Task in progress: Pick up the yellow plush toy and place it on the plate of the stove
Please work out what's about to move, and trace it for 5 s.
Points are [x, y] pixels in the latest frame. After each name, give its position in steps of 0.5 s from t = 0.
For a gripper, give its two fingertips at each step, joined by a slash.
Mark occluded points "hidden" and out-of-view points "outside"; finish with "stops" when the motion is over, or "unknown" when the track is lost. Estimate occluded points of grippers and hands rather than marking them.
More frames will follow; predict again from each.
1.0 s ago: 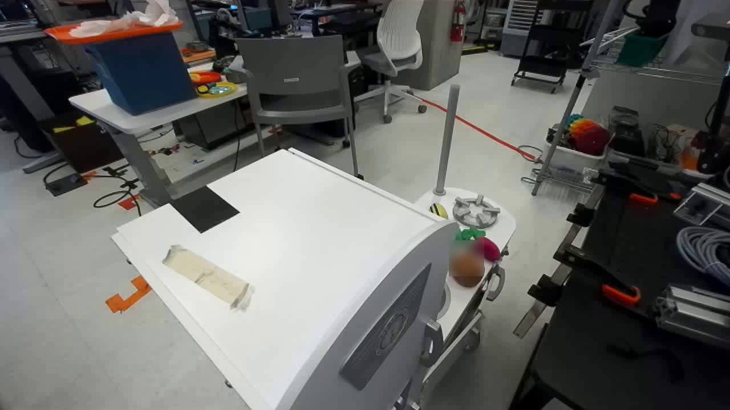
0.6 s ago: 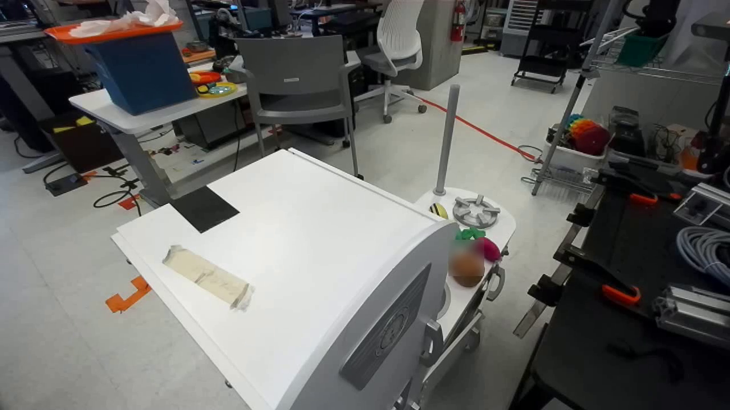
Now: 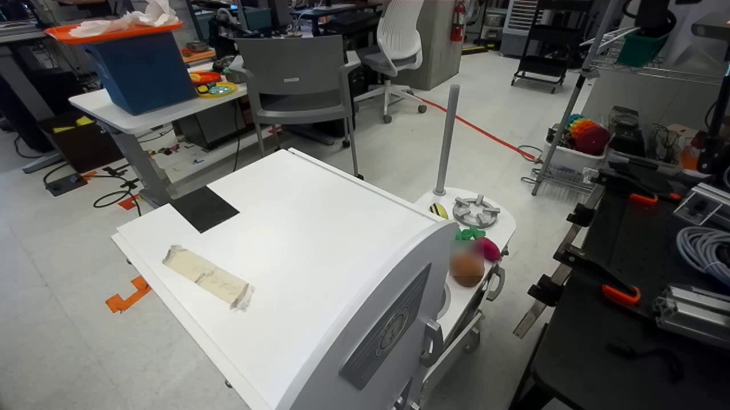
yellow plush toy with black stripes: [438, 212] [438, 212] [438, 212] [438, 212] [438, 212] [438, 212] [435, 211] [437, 210] [460, 211] [474, 205] [472, 200]
gripper: [685, 2]/[647, 24] [583, 59]/[546, 76] [511, 128]/[475, 137] [473, 169]/[438, 170] [451, 190]/[419, 187] [453, 215]/[423, 214] [442, 218]/[422, 219] [437, 216]/[431, 216] [462, 211]/[458, 211] [478, 206]/[474, 205] [477, 201]/[474, 200]

